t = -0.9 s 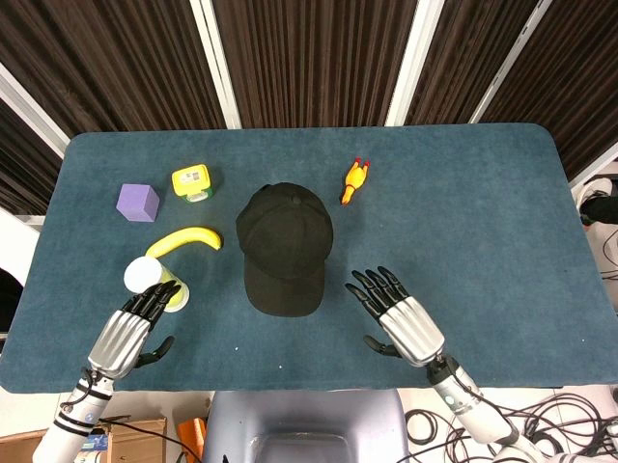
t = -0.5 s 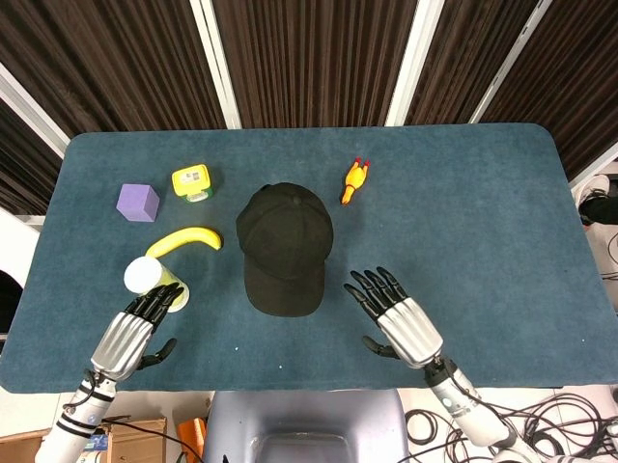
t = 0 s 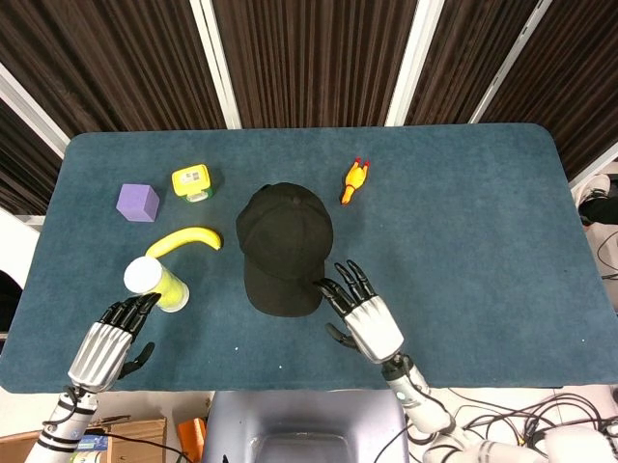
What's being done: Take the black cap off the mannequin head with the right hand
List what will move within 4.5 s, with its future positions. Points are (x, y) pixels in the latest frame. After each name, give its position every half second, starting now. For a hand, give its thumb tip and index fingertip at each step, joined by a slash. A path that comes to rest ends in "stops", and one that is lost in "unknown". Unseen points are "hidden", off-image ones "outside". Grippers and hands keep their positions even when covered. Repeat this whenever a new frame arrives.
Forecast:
black cap: (285, 248) (285, 248) (285, 247) (286, 244) (286, 236) (289, 211) (326, 167) (405, 177) (446, 228) (440, 259)
left robot hand: (152, 344)/(159, 295) (144, 345)/(152, 295) (142, 345)/(149, 295) (142, 345)/(148, 296) (140, 345)/(147, 296) (139, 345)/(145, 295) (141, 343)/(148, 293) (142, 346)/(149, 295) (141, 349)/(148, 300) (138, 351)/(147, 302)
right robot hand: (327, 325)/(315, 283) (299, 320)/(292, 286) (299, 316)/(292, 286) (305, 307)/(300, 288) (309, 293)/(304, 279) (316, 257)/(307, 249) (338, 218)/(325, 216) (405, 220)/(391, 216) (439, 252)/(426, 241) (435, 289)/(423, 261)

